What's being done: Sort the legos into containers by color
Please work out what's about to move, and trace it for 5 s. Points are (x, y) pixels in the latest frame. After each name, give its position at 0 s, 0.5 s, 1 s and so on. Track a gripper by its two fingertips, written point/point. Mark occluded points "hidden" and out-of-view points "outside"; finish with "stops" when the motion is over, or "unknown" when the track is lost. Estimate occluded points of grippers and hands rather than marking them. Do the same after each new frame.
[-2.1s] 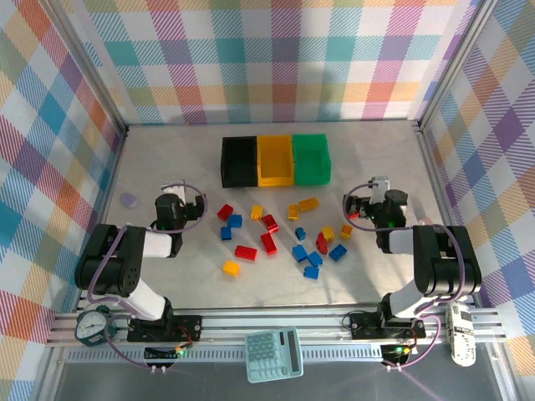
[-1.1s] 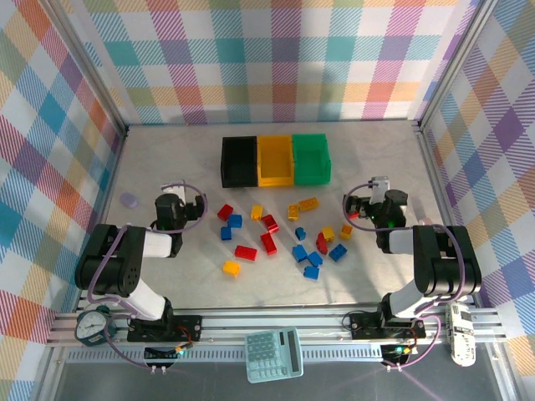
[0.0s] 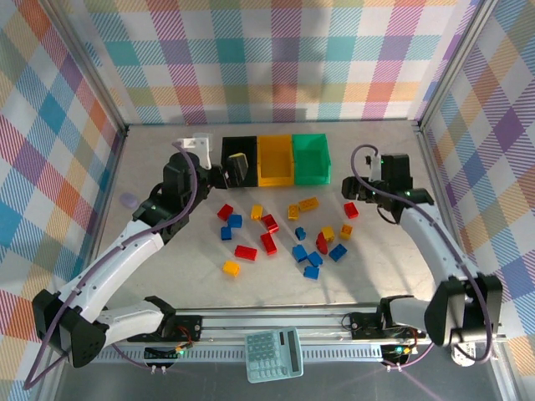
red lego brick: (351, 211) (351, 211) (351, 211) (351, 211) (343, 179) (327, 154) (317, 155) (316, 160) stops
robot's left gripper: (209, 155)/(240, 156) (205, 171)/(236, 167) (210, 175)/(241, 172) (211, 176)/(242, 173) (214, 178)/(246, 176) (219, 191)/(251, 189) (222, 198)/(254, 196) (234, 203)/(262, 203) (246, 210)/(267, 212) (245, 212)/(261, 213) (251, 210)/(259, 211)
robot's right gripper: (347, 186)/(370, 187) (346, 210)/(361, 212) (345, 211)/(360, 213) (347, 209)/(356, 210) (343, 182)/(350, 182) (318, 150)/(324, 150) (312, 150)/(325, 150) (320, 164)/(333, 165) (330, 194)/(345, 195) (331, 202)/(345, 204) (331, 201)/(346, 203)

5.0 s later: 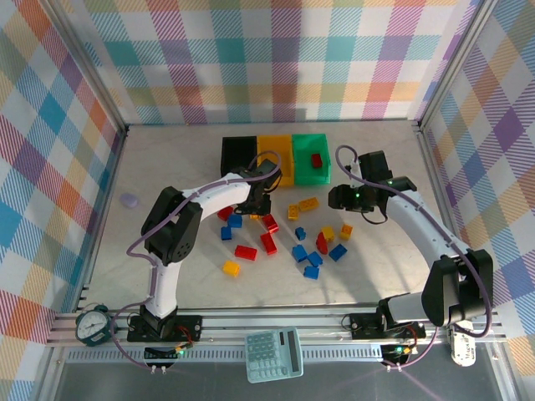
yellow lego brick: (256, 212) (261, 195) (265, 178) (270, 164) (271, 163) (273, 162) (273, 162) (273, 162) hidden hidden (273, 162)
small blue lego brick: (300, 233) (300, 233) (300, 233) (300, 233) hidden hidden hidden hidden hidden hidden (245, 173)
robot's left gripper: (251, 210)/(259, 211) (260, 182)/(268, 183) (266, 159)/(273, 160) (262, 153)/(278, 153) (240, 160)/(260, 160) (210, 188)/(231, 186) (205, 189)/(228, 187) (205, 192)/(227, 188) (205, 207)/(226, 201) (205, 211)/(227, 205) (208, 214)/(229, 208)
robot's right gripper: (331, 201)/(346, 203) (331, 207)/(344, 208) (326, 213)/(339, 213) (319, 222)/(330, 220) (306, 233)/(317, 230) (299, 234)/(310, 231) (297, 234)/(305, 231) (288, 212)/(293, 210) (251, 164)/(255, 162) (238, 155)/(244, 153) (242, 151)/(254, 147)

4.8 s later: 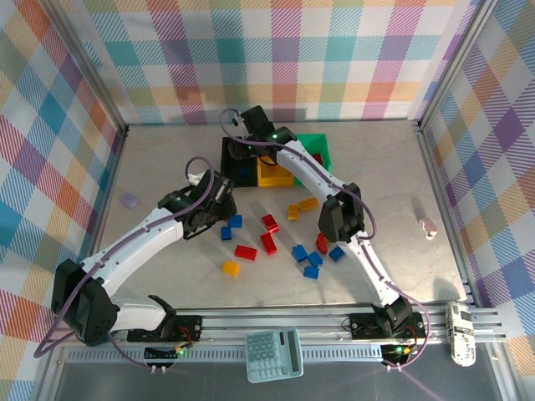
yellow lego brick: (293, 212) (293, 212) (293, 212) (293, 212) (293, 213) (293, 213) hidden hidden hidden hidden (278, 167)
robot's left gripper: (206, 212)/(227, 205) (220, 218)/(240, 214) (256, 218)/(277, 216) (282, 208)/(301, 209) (288, 211)/(302, 213) (288, 211)/(297, 213) (287, 200)/(295, 202) (280, 158)/(288, 160) (273, 153)/(288, 154) (266, 157)/(284, 158) (246, 162)/(267, 161)
robot's right gripper: (235, 149)/(247, 145) (279, 162)/(293, 158) (312, 200)/(327, 198) (345, 191)/(361, 193) (346, 193)/(362, 196) (347, 193)/(363, 196) (348, 193)/(363, 196) (350, 196)/(365, 199) (352, 201)/(368, 203) (350, 205)/(366, 208) (350, 223)/(366, 228)

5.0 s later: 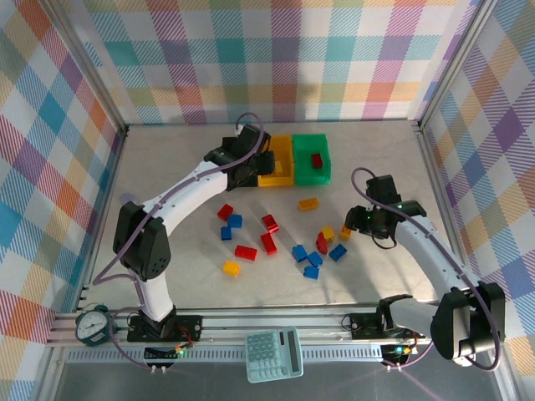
yellow lego brick: (346, 232) (346, 232) (345, 231) hidden hidden hidden (281, 154) stops
robot's left gripper: (246, 161)/(267, 161) (234, 177)/(256, 175) (232, 182)/(254, 180) (230, 183)/(251, 181) (224, 191)/(247, 189) (221, 197)/(244, 194) (222, 201)/(245, 199) (226, 215)/(247, 214) (225, 218)/(244, 217) (226, 220)/(243, 219) (230, 221)/(242, 221)
robot's right gripper: (350, 223)/(366, 228) (340, 228)/(356, 233) (342, 231)/(351, 234) (332, 195)/(340, 197) (293, 158)/(301, 158) (277, 142)/(285, 142) (278, 148)/(292, 147) (305, 190)/(321, 190) (315, 209)/(332, 209) stops

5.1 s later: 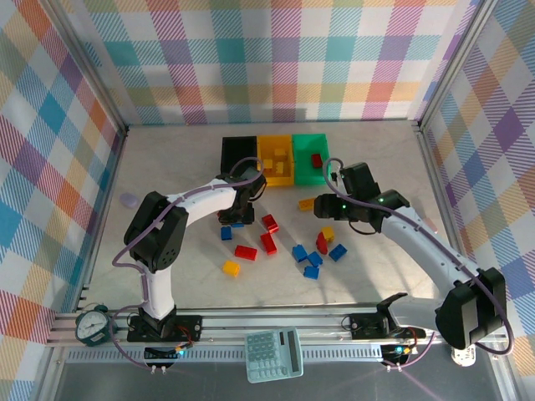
blue lego brick: (237, 221) hidden hidden hidden hidden hidden (236, 157) stops
long yellow lego brick: (308, 204) (308, 204) (308, 204) (308, 204) (308, 204) (308, 203) (307, 202) hidden hidden hidden (268, 154)
robot's left gripper: (230, 221)/(242, 220) (238, 194)/(249, 193) (234, 166)/(246, 165) (230, 159)/(249, 157) (214, 180)/(234, 176) (215, 193)/(235, 189) (212, 196)/(232, 192) (213, 197)/(233, 193) (215, 199)/(236, 195) (213, 205)/(235, 201) (216, 220)/(238, 217)
robot's right gripper: (317, 208)/(334, 208) (321, 210)/(338, 210) (325, 215)/(343, 215) (323, 220)/(343, 220) (304, 209)/(331, 206) (298, 207)/(322, 203) (300, 205)/(316, 202) (292, 191)/(308, 188) (271, 153)/(286, 151) (258, 140)/(279, 138) (272, 154)/(296, 150)

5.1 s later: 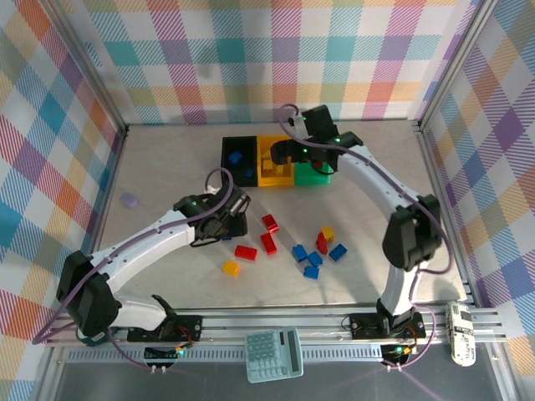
yellow lego brick: (232, 268) (232, 268) (232, 268) (233, 269) (235, 271) hidden hidden hidden (278, 160) stops
robot's left gripper: (216, 228)/(239, 226) (210, 267)/(234, 263) (223, 264)/(245, 268) (221, 264)/(242, 269) (226, 269)/(240, 272) (235, 246)/(247, 249) (255, 170)/(267, 170) (273, 149)/(284, 150) (272, 142)/(288, 142) (267, 146)/(283, 147) (252, 160)/(271, 160)
robot's right gripper: (275, 155)/(299, 150) (288, 177)/(313, 173) (294, 183)/(320, 179) (298, 185)/(325, 181) (299, 186)/(326, 182) (304, 187)/(332, 184) (315, 198)/(343, 196) (326, 211)/(354, 209) (329, 217)/(357, 216) (326, 224)/(352, 223) (324, 233)/(346, 232)

